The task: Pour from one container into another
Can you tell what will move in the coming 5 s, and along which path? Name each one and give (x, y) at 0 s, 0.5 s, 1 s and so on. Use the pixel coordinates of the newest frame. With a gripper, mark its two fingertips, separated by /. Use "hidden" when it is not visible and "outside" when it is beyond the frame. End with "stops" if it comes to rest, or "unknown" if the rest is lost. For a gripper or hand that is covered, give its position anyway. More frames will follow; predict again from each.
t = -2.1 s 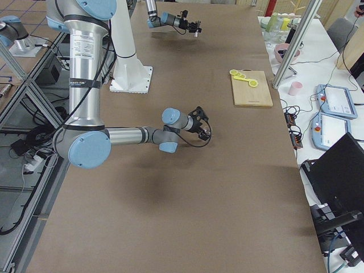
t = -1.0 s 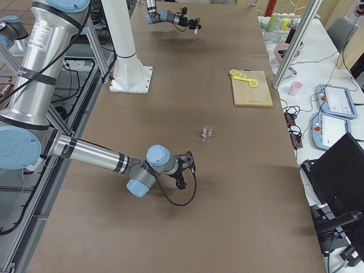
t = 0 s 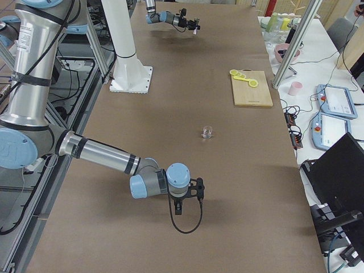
robot's right gripper: (179, 190)/(179, 209) (180, 191)/(179, 210) (180, 192)/(179, 211) (185, 181)/(185, 200) (195, 158)/(195, 176) (202, 151)/(206, 168) (205, 148)/(209, 164) (207, 145)/(211, 161) (207, 143)/(212, 160) (207, 140)/(212, 156) (206, 137)/(211, 154)

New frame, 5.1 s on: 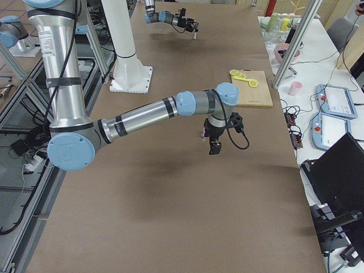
robot's left gripper: (198, 26)/(197, 32) (197, 19)/(196, 25) (197, 11)/(195, 18) (199, 9)/(196, 16) (209, 16)/(205, 23) (217, 20)/(212, 27) (225, 26)/(220, 34) (225, 24)/(221, 33) (226, 20)/(221, 28) (226, 12)/(221, 18) (221, 1)/(216, 6)
robot's right gripper: (206, 137)/(211, 154) (206, 137)/(211, 153) (206, 137)/(211, 153) (206, 137)/(211, 154) (206, 138)/(211, 154) (205, 138)/(210, 155) (204, 147)/(208, 164) (204, 151)/(207, 167) (202, 154)/(205, 171) (202, 162)/(204, 180) (196, 172)/(198, 191)

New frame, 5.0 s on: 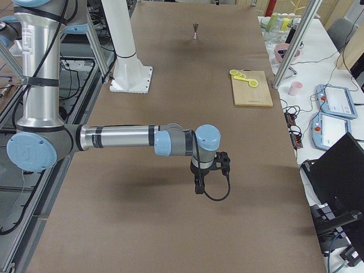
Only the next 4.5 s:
robot's left gripper: (222, 1)/(217, 6) outside/(206, 2) outside stops

